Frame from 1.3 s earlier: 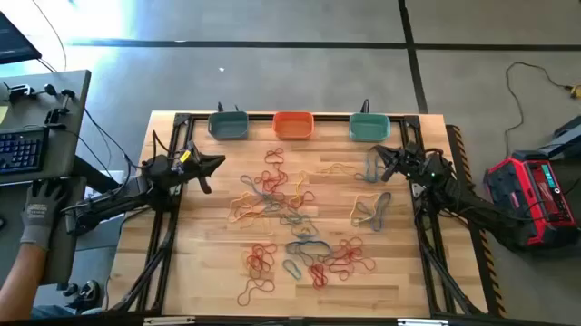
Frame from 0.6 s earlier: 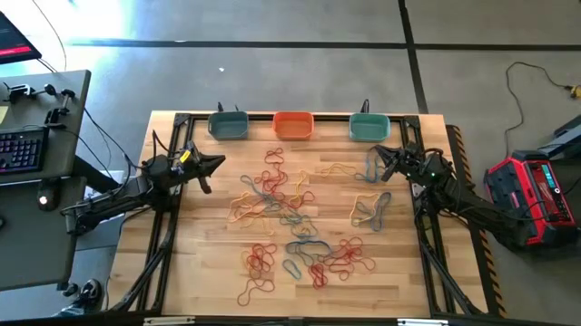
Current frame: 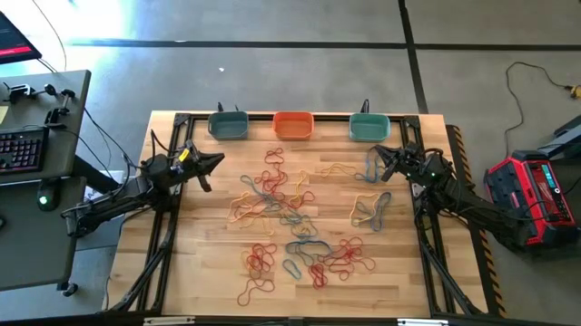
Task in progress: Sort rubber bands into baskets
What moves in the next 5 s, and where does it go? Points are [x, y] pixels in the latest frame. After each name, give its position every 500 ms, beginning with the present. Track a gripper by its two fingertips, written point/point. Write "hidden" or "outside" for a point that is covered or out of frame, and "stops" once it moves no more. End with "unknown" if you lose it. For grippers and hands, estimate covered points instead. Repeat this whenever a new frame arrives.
robot's left gripper: [224, 156]/[224, 156] [224, 156]/[225, 156] [224, 156]/[225, 156] [224, 156]/[225, 156] [220, 149]/[221, 150] [221, 151]/[221, 152] [228, 163]/[228, 163] [233, 167]/[233, 168] [235, 173]/[235, 174] [233, 171]/[233, 175] [235, 164]/[235, 169]

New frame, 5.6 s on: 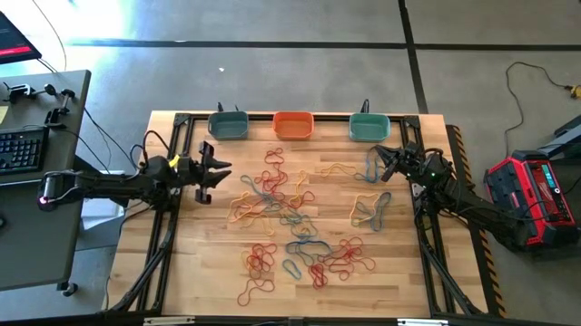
robot's left gripper: [233, 165]/[233, 171] [246, 167]/[246, 172] [260, 173]/[260, 173] [258, 174]/[258, 174] [255, 170]/[256, 174] [259, 172]/[259, 176] [256, 175]/[257, 179] [259, 180]/[259, 181] [261, 170]/[262, 177] [261, 174]/[262, 179] [258, 166]/[258, 166]

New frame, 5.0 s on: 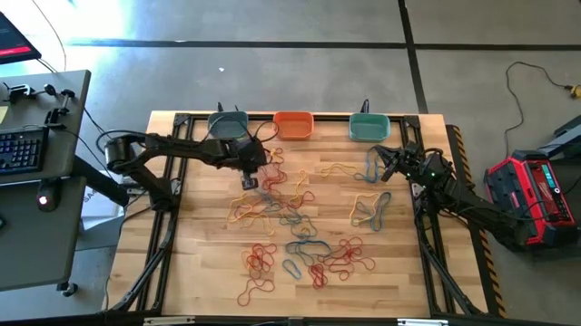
red rubber band: [271, 177] [262, 162] stops
robot's left gripper: [258, 166]/[258, 166] [242, 133]/[242, 133] [233, 117]/[233, 117] [245, 118]/[245, 118] [261, 144]/[261, 144] [234, 142]/[234, 142] [241, 160]/[241, 160] [243, 168]/[243, 168] [251, 161]/[253, 165] [245, 155]/[249, 162] [241, 160]/[244, 166]

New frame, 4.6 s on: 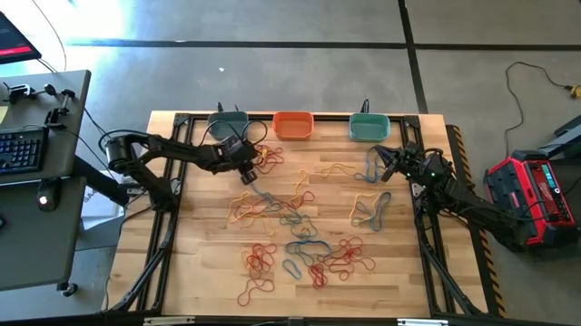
red rubber band: [262, 159] [260, 160] [259, 160] [258, 158] [257, 157] [254, 158] [254, 160] [255, 161] [255, 161] [252, 157] [248, 152]
robot's left gripper: [246, 156]/[249, 163] [242, 162]/[244, 166] [238, 164]/[238, 164] [240, 138]/[240, 138] [233, 116]/[233, 116] [233, 124]/[233, 124] [250, 157]/[250, 158] [259, 169]/[260, 175] [258, 164]/[259, 169] [261, 159]/[261, 159] [254, 137]/[254, 137]

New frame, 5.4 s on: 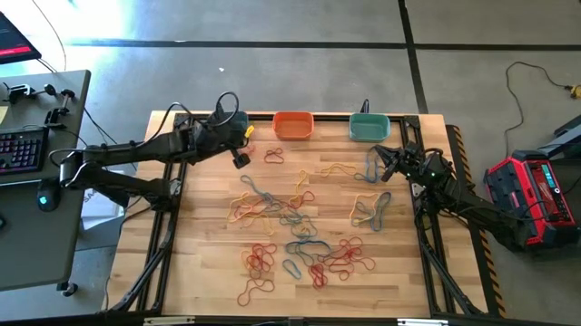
robot's left gripper: [248, 131]/[248, 131] [235, 114]/[235, 114] [231, 112]/[231, 112] [229, 120]/[230, 121] [237, 127]/[239, 132] [252, 149]/[252, 150] [253, 148]/[257, 153] [250, 148]/[255, 152] [257, 148]/[257, 149] [259, 145]/[261, 147] [252, 144]/[259, 149]

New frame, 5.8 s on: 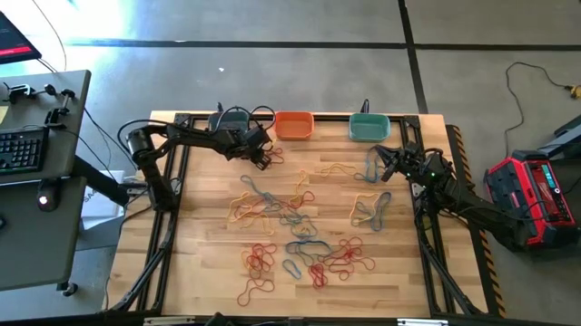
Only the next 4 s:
red rubber band: [252, 155] [252, 155] [252, 155] [252, 155] [252, 155] [252, 155] [253, 155] [256, 158] [262, 168]

